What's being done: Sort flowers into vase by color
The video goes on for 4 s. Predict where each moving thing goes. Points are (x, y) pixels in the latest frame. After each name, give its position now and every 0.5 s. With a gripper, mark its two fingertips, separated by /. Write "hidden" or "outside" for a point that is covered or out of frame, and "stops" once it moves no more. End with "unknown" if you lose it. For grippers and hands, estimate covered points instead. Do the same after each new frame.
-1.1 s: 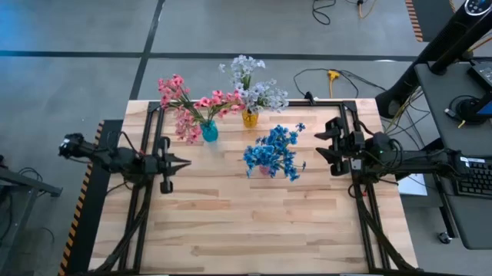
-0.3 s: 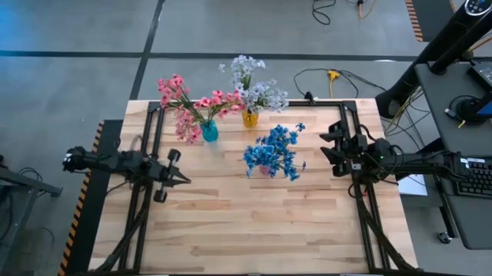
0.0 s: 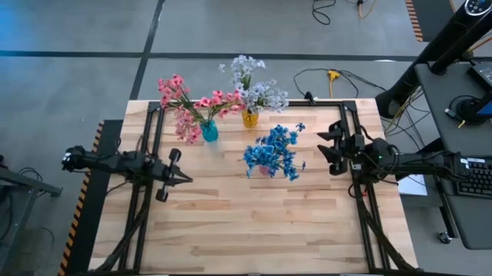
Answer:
robot's right gripper: (315, 145)/(315, 135) (301, 156)/(301, 148) (301, 164)/(301, 156) (306, 174)/(304, 164) (312, 173)/(310, 163) stops

